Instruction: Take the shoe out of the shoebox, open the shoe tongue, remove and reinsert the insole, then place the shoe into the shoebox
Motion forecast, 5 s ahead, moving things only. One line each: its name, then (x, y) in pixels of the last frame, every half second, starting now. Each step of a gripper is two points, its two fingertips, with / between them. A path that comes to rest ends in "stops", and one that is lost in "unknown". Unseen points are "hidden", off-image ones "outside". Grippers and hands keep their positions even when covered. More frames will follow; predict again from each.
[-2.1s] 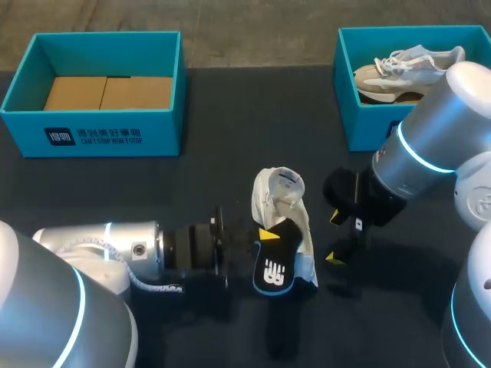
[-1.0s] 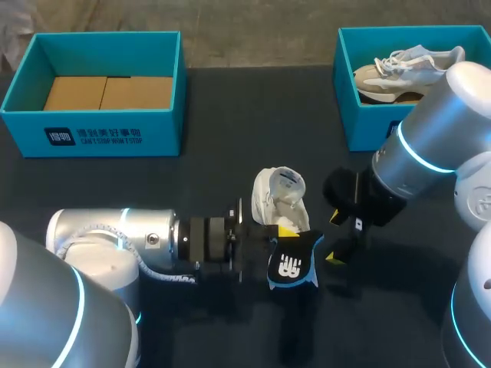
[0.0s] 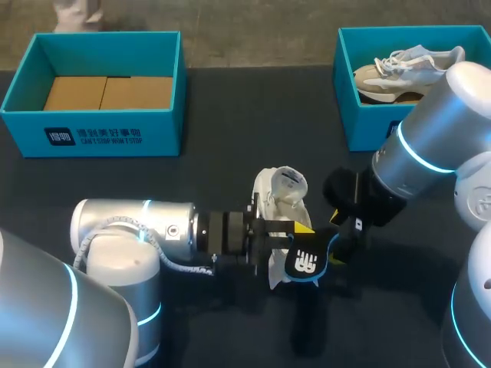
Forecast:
black and blue insole: (310, 254) (304, 256) (298, 259) (292, 260) (295, 261) (294, 263) (294, 262) (294, 262) (293, 259) (294, 256) (295, 254)
robot's left gripper: (314, 235)/(314, 237) (313, 232)/(313, 235) (303, 237)/(303, 240) (297, 240)/(297, 243) (298, 243)/(298, 245) (296, 245)/(296, 248) (297, 246)/(297, 248) (298, 245)/(298, 248) (296, 244)/(296, 246) stops

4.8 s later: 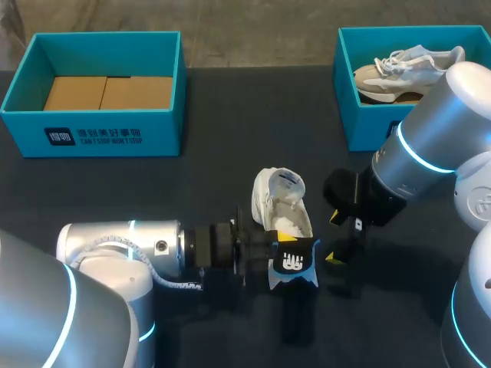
black and blue insole: (295, 255) (295, 251) (295, 248) (294, 244) (295, 245) (296, 249) (297, 254) (297, 257) (299, 256) (298, 251) (296, 243)
robot's left gripper: (296, 242)/(296, 245) (295, 240)/(295, 243) (294, 238)/(294, 241) (292, 237)/(292, 239) (294, 236)/(295, 238) (294, 232)/(294, 242) (295, 232)/(295, 246) (295, 233)/(295, 246) (298, 234)/(298, 247) (301, 238)/(302, 241) (298, 238)/(298, 241)

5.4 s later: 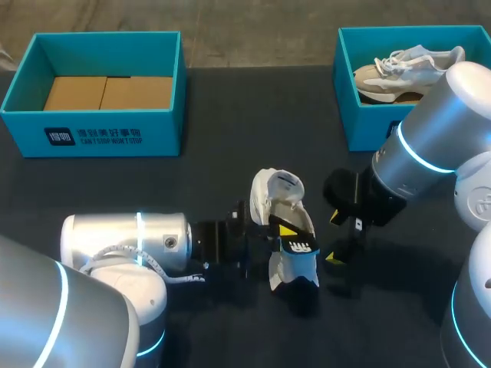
black and blue insole: (294, 236) (293, 233) (294, 235) (293, 236) (294, 234) (292, 229) stops
robot's left gripper: (295, 236)/(295, 239) (294, 234)/(294, 236) (297, 234)/(298, 241) (301, 236)/(301, 243) (303, 235)/(303, 243) (302, 238)/(302, 241) (301, 236)/(301, 239) (298, 234)/(298, 237) (302, 234)/(302, 241) (301, 237)/(301, 245) (304, 244)/(304, 246)

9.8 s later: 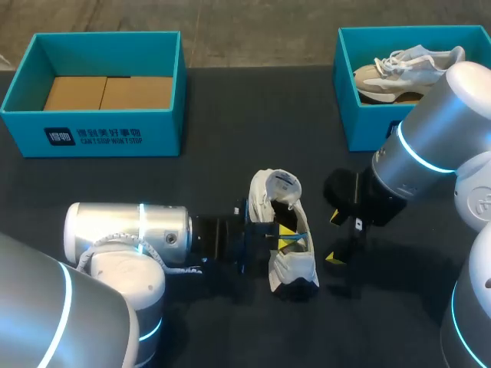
robot's left gripper: (294, 235)/(294, 238) (298, 232)/(297, 243) (298, 241)/(298, 245) (297, 239)/(297, 241) (300, 232)/(299, 246) (294, 236)/(292, 251) (283, 236)/(280, 250) (272, 232)/(267, 245) (263, 240)/(263, 241) (259, 239)/(258, 239) (259, 237)/(258, 237)
robot's right gripper: (332, 260)/(335, 226) (332, 260)/(335, 226) (332, 260)/(335, 226) (332, 260)/(335, 226) (332, 260)/(335, 226) (332, 260)/(335, 226) (332, 260)/(335, 226) (332, 260)/(335, 226) (345, 255)/(345, 221) (385, 244)/(377, 209) (392, 244)/(383, 208)

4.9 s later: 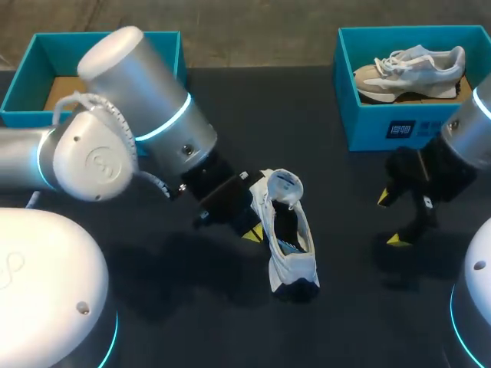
robot's left gripper: (259, 238)/(258, 238) (259, 230)/(258, 230) (268, 234)/(267, 234) (275, 237)/(275, 237) (280, 243)/(280, 243) (280, 243)/(280, 243) (278, 244)/(278, 244) (280, 254)/(280, 254) (283, 254)/(283, 254) (280, 252)/(280, 252) (289, 261)/(289, 261)
robot's right gripper: (391, 243)/(383, 208) (411, 236)/(399, 202) stops

